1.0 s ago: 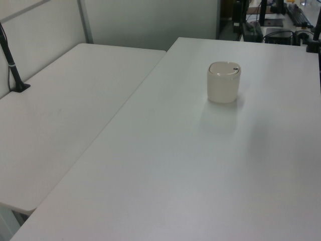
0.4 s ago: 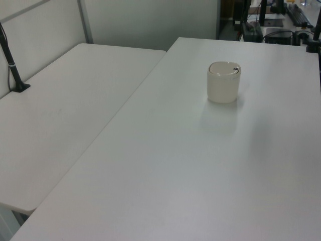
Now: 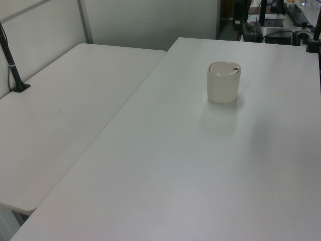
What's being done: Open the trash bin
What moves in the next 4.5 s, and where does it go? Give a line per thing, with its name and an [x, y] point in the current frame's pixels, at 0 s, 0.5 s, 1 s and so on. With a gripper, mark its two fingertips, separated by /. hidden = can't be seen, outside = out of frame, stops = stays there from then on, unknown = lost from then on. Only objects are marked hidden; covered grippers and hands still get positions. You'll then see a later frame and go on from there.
gripper: [244, 21]/[238, 30] [242, 27]/[239, 31] [242, 28]/[242, 28] [240, 41]/[240, 41] [234, 54]/[234, 54] [233, 67]/[233, 67] [233, 67]/[233, 68] [231, 56]/[231, 56] [238, 48]/[238, 48] [239, 45]/[239, 45]

